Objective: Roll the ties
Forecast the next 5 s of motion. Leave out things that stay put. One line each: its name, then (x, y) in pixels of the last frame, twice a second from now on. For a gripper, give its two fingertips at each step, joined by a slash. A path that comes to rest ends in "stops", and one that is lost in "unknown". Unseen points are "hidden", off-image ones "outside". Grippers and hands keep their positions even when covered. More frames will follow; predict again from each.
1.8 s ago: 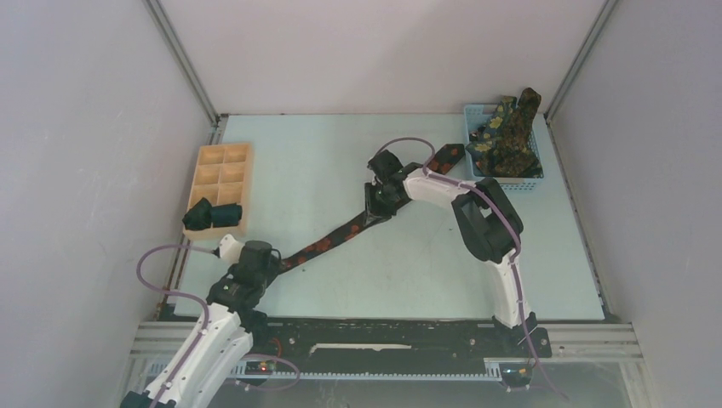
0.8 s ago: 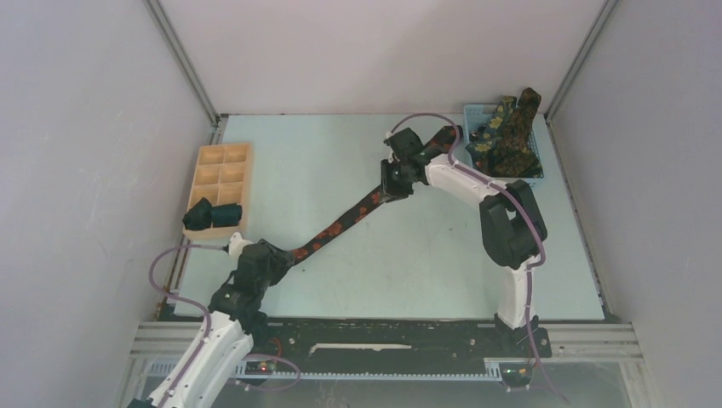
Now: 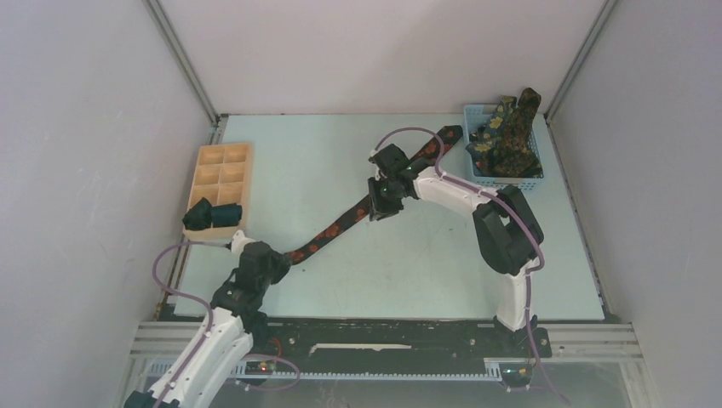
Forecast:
dark tie with orange flowers: (380, 195) (376, 196) (372, 197) (369, 198) stops
robot's left gripper: (288, 257)/(288, 257) (279, 254)/(279, 254) (274, 256)/(274, 256) (272, 259)/(272, 259) (271, 257)/(271, 257) (271, 254)/(271, 254) (270, 254)/(270, 254) (270, 254)/(270, 254) (273, 252)/(273, 252) (279, 251)/(279, 251) (283, 250)/(283, 250)
robot's right gripper: (371, 219)/(375, 218) (326, 218)/(329, 217) (308, 246)/(311, 245) (296, 235)/(298, 234) (299, 250)/(301, 250) (299, 258)/(301, 258) (295, 234)/(297, 234) (292, 255)/(294, 254) (289, 256)/(290, 256) (285, 258)/(287, 258) (293, 260)/(295, 260)

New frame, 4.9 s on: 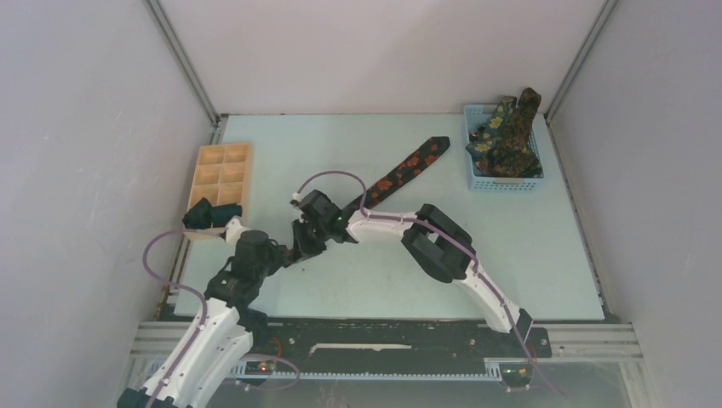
robot's left gripper: (283, 250)/(283, 250) (287, 246)/(287, 246) (292, 245)/(292, 245) (292, 246)/(297, 240) (294, 245)/(294, 245) (294, 246)/(294, 246) (295, 245)/(295, 245) (283, 245)/(294, 232) (279, 265)/(289, 253) (282, 263)/(288, 254) (284, 260)/(290, 253)
robot's right gripper: (294, 260)/(295, 259) (326, 234)/(328, 234) (334, 239)/(335, 239) (325, 233)/(327, 233) (303, 224)/(307, 224) (303, 239)/(308, 238) (301, 246)/(304, 245) stops

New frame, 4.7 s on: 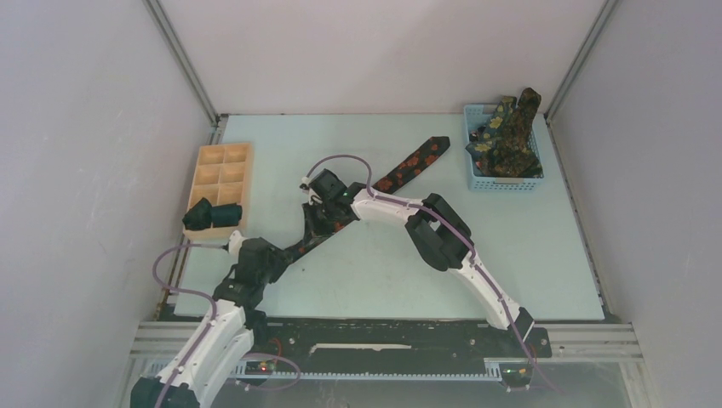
robot's left gripper: (282, 262)/(289, 254) (285, 257)/(288, 254) (286, 255)/(286, 255) (285, 253)/(285, 253) (285, 253)/(285, 253) (285, 250)/(285, 250) (287, 250)/(287, 250) (287, 248)/(287, 248) (293, 246)/(293, 246) (296, 244)/(296, 244) (301, 244)/(301, 244)
robot's right gripper: (306, 246)/(306, 246) (306, 246)/(306, 246) (307, 242)/(311, 241) (302, 239)/(303, 239) (302, 245)/(302, 245) (300, 246)/(301, 246) (293, 252)/(293, 252) (288, 255)/(288, 255) (293, 253)/(293, 253) (299, 247)/(300, 247) (310, 232)/(312, 232)

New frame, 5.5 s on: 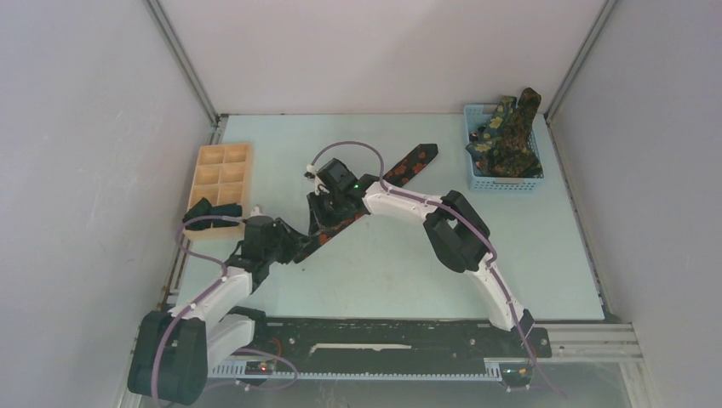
robot's left gripper: (302, 245)/(309, 239) (306, 243)/(306, 243) (305, 245)/(305, 245) (304, 246)/(304, 245) (289, 252)/(300, 240) (285, 266)/(295, 253) (288, 261)/(295, 251) (293, 253)/(293, 253) (290, 253)/(290, 253) stops
robot's right gripper: (310, 235)/(313, 234) (307, 240)/(312, 238) (305, 244)/(311, 242) (308, 244)/(312, 242) (309, 244)/(310, 244) (309, 244)/(310, 244) (309, 244)/(310, 244) (308, 245)/(310, 244) (300, 237)/(303, 236) (299, 246)/(299, 246) (301, 248)/(301, 248)

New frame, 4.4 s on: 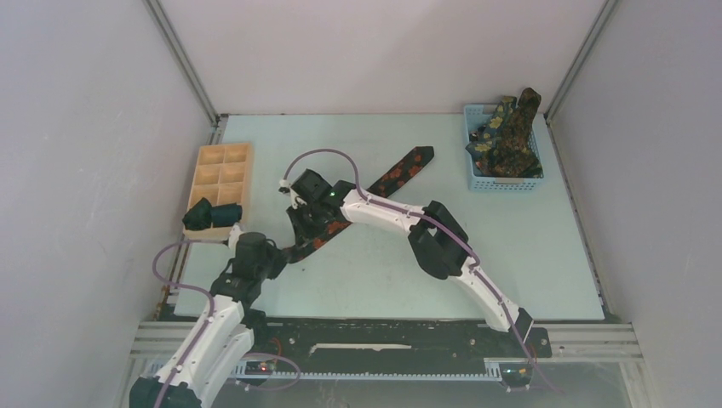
robot's left gripper: (288, 254)/(288, 254) (288, 252)/(288, 252) (287, 248)/(287, 248) (287, 249)/(287, 249) (289, 244)/(289, 244) (295, 242)/(295, 242) (297, 239)/(297, 239) (298, 241)/(298, 241) (296, 245)/(296, 245) (296, 246)/(296, 246) (298, 247)/(302, 243)
robot's right gripper: (299, 246)/(299, 246) (301, 248)/(301, 248) (298, 248)/(299, 248) (295, 254)/(295, 254) (289, 255)/(289, 255) (294, 254)/(294, 254) (297, 249)/(298, 249) (299, 249)/(299, 249) (297, 252)/(297, 252) (304, 243)/(304, 243) (314, 230)/(315, 229)

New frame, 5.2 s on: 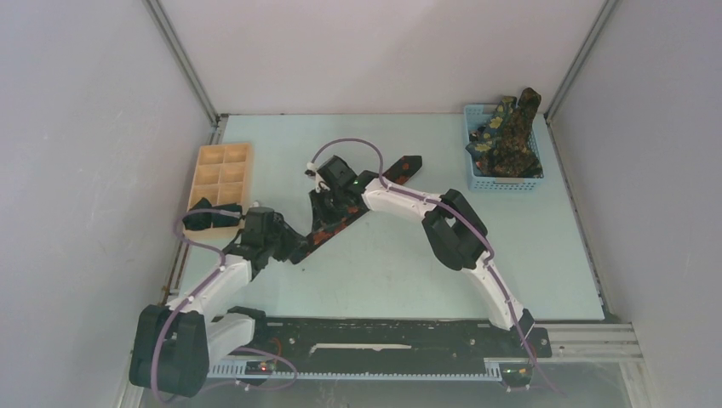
robot's left gripper: (298, 246)/(305, 239) (301, 244)/(301, 244) (301, 243)/(301, 243) (300, 244)/(302, 241) (285, 253)/(297, 241) (286, 261)/(296, 250) (291, 258)/(299, 247) (292, 255)/(297, 248) (293, 250)/(293, 250) stops
robot's right gripper: (314, 231)/(315, 230) (308, 232)/(312, 231) (304, 242)/(309, 240) (308, 244)/(311, 243) (309, 244)/(311, 243) (310, 244)/(311, 243) (310, 244)/(311, 243) (310, 243)/(310, 243) (307, 236)/(310, 235) (303, 242)/(305, 241) (301, 247)/(303, 246)

